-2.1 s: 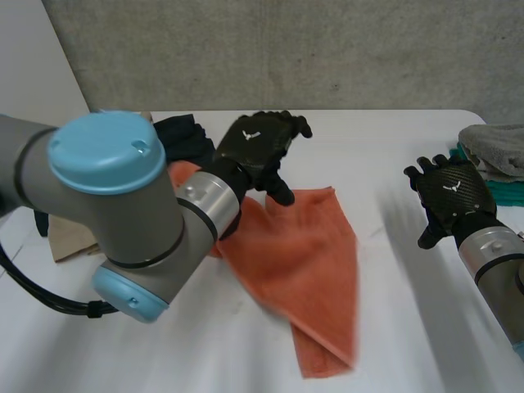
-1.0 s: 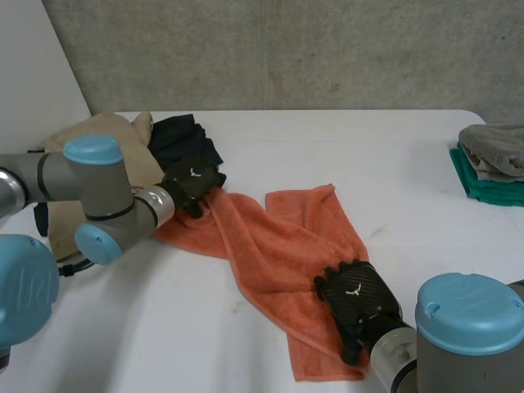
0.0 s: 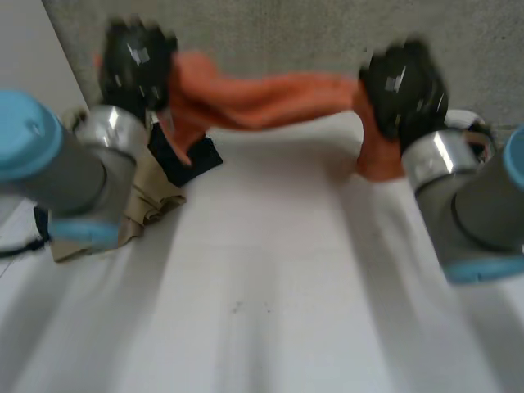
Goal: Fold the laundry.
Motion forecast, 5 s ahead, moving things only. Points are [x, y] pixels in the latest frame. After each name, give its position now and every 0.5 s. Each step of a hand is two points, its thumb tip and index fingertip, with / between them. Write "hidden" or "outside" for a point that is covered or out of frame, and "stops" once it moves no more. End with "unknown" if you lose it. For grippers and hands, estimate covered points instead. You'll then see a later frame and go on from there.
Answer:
orange towel: [264, 106] [299, 219] [299, 219] [301, 224] [303, 224] [293, 202] [299, 213] [294, 198] [285, 174] [286, 190] [286, 206]
left robot hand: [162, 100]/[173, 47] [169, 238]/[182, 196] [146, 244]/[161, 200] [148, 237]/[159, 216] [144, 224]/[153, 205] [122, 196]/[128, 174] [120, 185]/[127, 165] [128, 190]/[137, 162] [138, 198]/[147, 160] [139, 185]/[147, 154] [140, 173]/[147, 148]
right robot hand: [388, 133]/[364, 79] [399, 268]/[373, 223] [407, 264]/[380, 219] [400, 273]/[382, 204] [422, 287]/[410, 230] [499, 186]/[488, 155] [500, 179]/[480, 154] [475, 193]/[454, 162] [449, 205]/[429, 165] [426, 238]/[406, 184] [403, 271]/[383, 203]

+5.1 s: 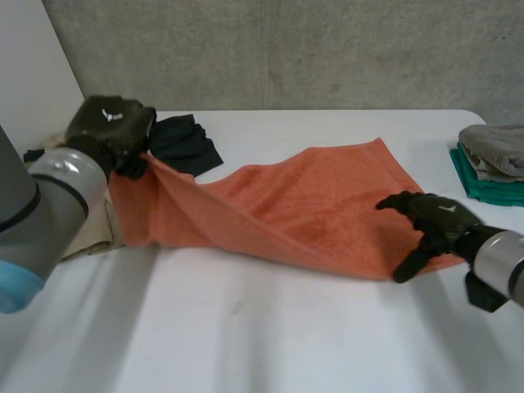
orange towel: [287, 209] [271, 192] [280, 204] [300, 235] [311, 240] [315, 228] [321, 228] [349, 233] [337, 236] [290, 236] [276, 231]
left robot hand: [140, 170]/[147, 147] [112, 146]/[116, 125] [100, 193]/[107, 173] [107, 253]/[128, 217] [142, 224]/[166, 185] [179, 171]/[197, 132] [168, 213]/[180, 135] [164, 216]/[178, 138] [159, 212]/[174, 134] [170, 211]/[186, 131] [167, 209]/[183, 130]
right robot hand: [398, 278]/[378, 206] [392, 251]/[387, 208] [475, 227]/[468, 204] [515, 247]/[494, 215] [492, 228]/[470, 193] [461, 199]/[445, 161] [486, 256]/[465, 197] outside [405, 202]/[377, 154] [300, 240]/[266, 179] [252, 254]/[228, 216]

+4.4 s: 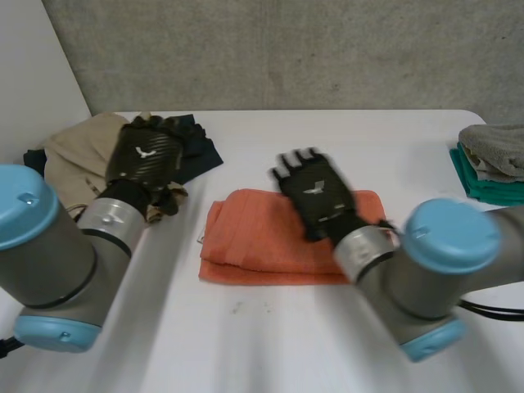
orange towel: [293, 237] [279, 232] [270, 233] [268, 242] [267, 242] [301, 229] [344, 214] [386, 199] [479, 74] [513, 144] [513, 144]
left robot hand: [171, 211]/[187, 131] [168, 209]/[184, 130] [191, 220]/[207, 144] [244, 242]/[263, 167] [247, 231]/[287, 149] [249, 228]/[296, 143] [251, 227]/[300, 140] [252, 226]/[305, 137] [249, 224]/[301, 134] [251, 226]/[302, 137] [270, 239]/[328, 142]
right robot hand: [309, 237]/[274, 172] [262, 251]/[235, 208] [257, 255]/[237, 213] [305, 244]/[286, 178] [311, 251]/[284, 181] [342, 240]/[317, 178] [379, 224]/[359, 173] [416, 209]/[400, 168] outside outside outside

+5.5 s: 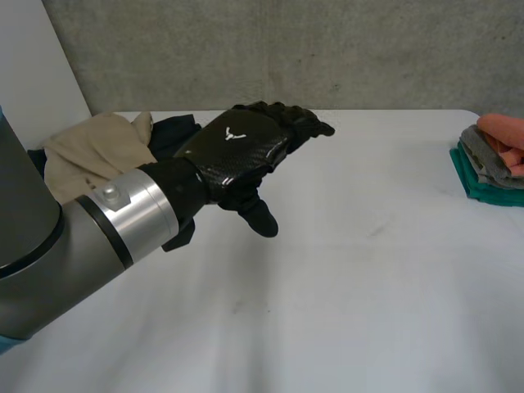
beige shorts: [108, 185] [108, 184] [172, 201] [293, 249] [327, 278] [327, 278] [314, 277] [298, 275] [322, 279] [327, 280] [299, 177]
left robot hand: [272, 233]/[332, 132] [136, 147]/[170, 93] [184, 204]/[205, 172] [267, 241]/[302, 188] [215, 233]/[237, 169] [189, 246]/[196, 219] [180, 211]/[185, 193] [175, 166]/[182, 147] [197, 158]/[206, 138] [214, 168]/[224, 144] outside
right robot hand: outside [385, 188]/[363, 108] [385, 246]/[363, 175] [418, 222]/[401, 150] [431, 227]/[398, 162] [457, 261]/[405, 208] [448, 295]/[389, 238] [429, 330]/[367, 263] [445, 240]/[389, 177] [368, 205]/[329, 151] outside

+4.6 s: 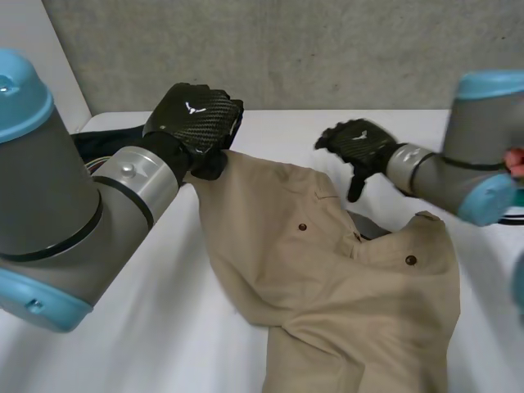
beige shorts: [327, 280] [292, 151] [289, 60] [286, 176] [288, 245] [291, 259] [291, 256] [289, 255] [289, 214] [296, 120] [289, 168]
left robot hand: [217, 170]/[228, 146] outside [175, 62]/[183, 20] [184, 247]/[204, 201] [179, 343]/[213, 290] [170, 349]/[208, 279] [170, 326]/[198, 263] [178, 304]/[196, 260] [180, 243]/[192, 206] [170, 129]/[181, 88] [163, 228]/[181, 183]
right robot hand: [352, 198]/[317, 146] outside [419, 16]/[408, 2] [398, 219]/[377, 182] [410, 317]/[377, 276] [414, 321]/[378, 276] [408, 314]/[377, 260] [409, 325]/[382, 271] [412, 272]/[390, 226] [415, 125]/[400, 83] [419, 188]/[396, 148]

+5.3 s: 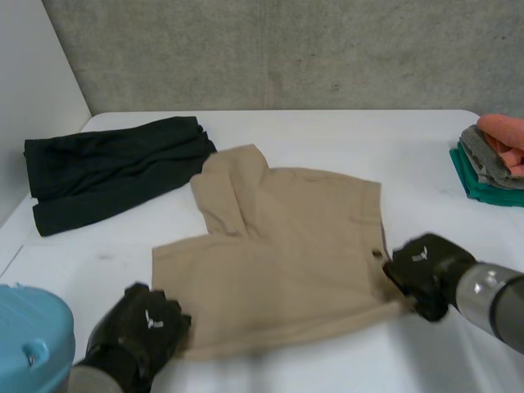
beige shorts: [278, 254] [276, 261] [273, 269] [272, 272] [271, 272] [271, 272] [269, 272] [269, 272] [274, 264] [280, 244] [301, 206]
left robot hand: [160, 373]/[187, 326] [184, 306]/[207, 268] [208, 239]/[228, 209] [210, 208]/[226, 187] [194, 199]/[211, 173] [201, 215]/[219, 185] [170, 223]/[185, 195] [163, 239]/[183, 198] [168, 348]/[199, 288] [192, 290]/[209, 246] [232, 157]/[247, 117]
right robot hand: [422, 310]/[388, 270] [420, 316]/[387, 274] [418, 322]/[386, 277] [418, 326]/[385, 280] [418, 329]/[384, 283] [418, 330]/[383, 285] [418, 330]/[383, 285] [418, 330]/[384, 285] [408, 291]/[387, 251] [400, 251]/[387, 213] [382, 179]/[369, 138]

